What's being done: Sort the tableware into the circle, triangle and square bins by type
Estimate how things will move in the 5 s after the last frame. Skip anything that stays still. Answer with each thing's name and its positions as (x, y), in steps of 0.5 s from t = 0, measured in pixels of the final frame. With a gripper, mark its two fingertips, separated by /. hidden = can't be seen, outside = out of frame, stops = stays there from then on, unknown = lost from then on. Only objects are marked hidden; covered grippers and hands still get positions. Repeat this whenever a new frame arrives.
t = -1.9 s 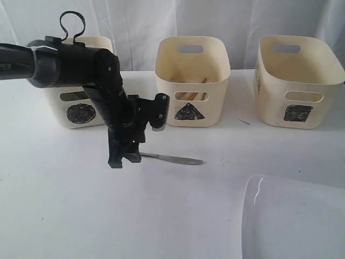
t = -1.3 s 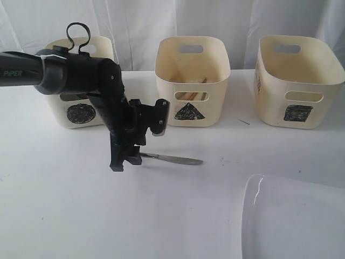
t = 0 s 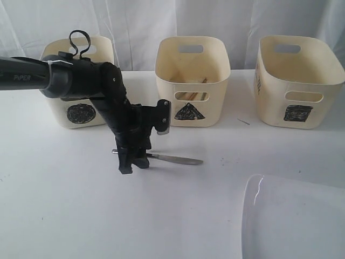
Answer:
steel table knife: (159, 157) (159, 157) (159, 157) (159, 157) (159, 157) (155, 159) (153, 148) (170, 101) (196, 65) (215, 38) (206, 54)
robot's left gripper: (149, 152)/(147, 173) (145, 151)/(145, 171) (144, 149)/(144, 167) (143, 154)/(144, 171) (143, 156)/(144, 170) (141, 163)/(142, 169) (135, 153)/(136, 160) (153, 99)/(156, 106) (188, 64)/(192, 71) (203, 43)/(208, 50) (197, 52)/(201, 58)

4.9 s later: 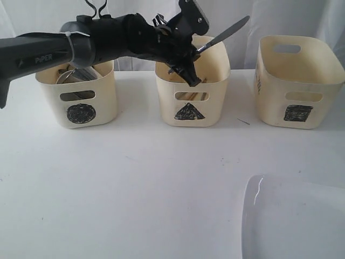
steel table knife: (210, 44) (191, 93) stops
robot's left gripper: (198, 52)/(202, 58) (188, 52)/(202, 67) (186, 37)/(195, 46) (134, 48)/(142, 56) (51, 132)/(61, 142) (14, 194)/(23, 206) (4, 222)/(13, 235) outside outside stops

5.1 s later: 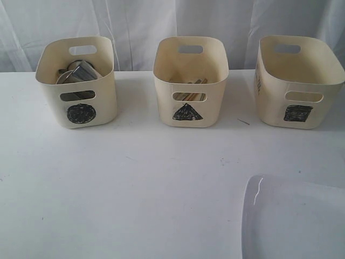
robot's right gripper: outside outside outside outside outside outside outside (286, 240)/(320, 206) outside/(263, 254) outside outside

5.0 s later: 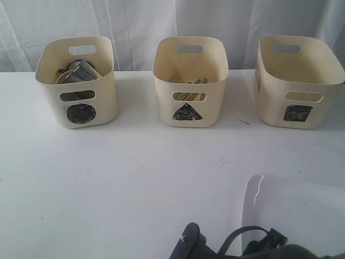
white square plate: (301, 226) (301, 226) (304, 222) (289, 216) (257, 181) hidden (319, 57) (318, 13) (308, 21) (294, 29) (290, 39)
robot's right gripper: outside outside outside outside (218, 203)/(220, 201) (233, 134)/(236, 132) (280, 22)/(283, 20) outside outside outside (265, 13)/(267, 12)

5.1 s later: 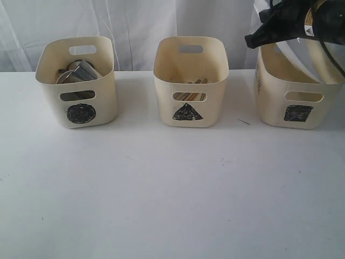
white square plate: (290, 42) (282, 46) (282, 61) (284, 72) stops
robot's right gripper: (269, 15)/(271, 14) (265, 20)/(267, 19) (263, 29)/(265, 29) (257, 19)/(272, 12) outside outside outside outside outside outside outside

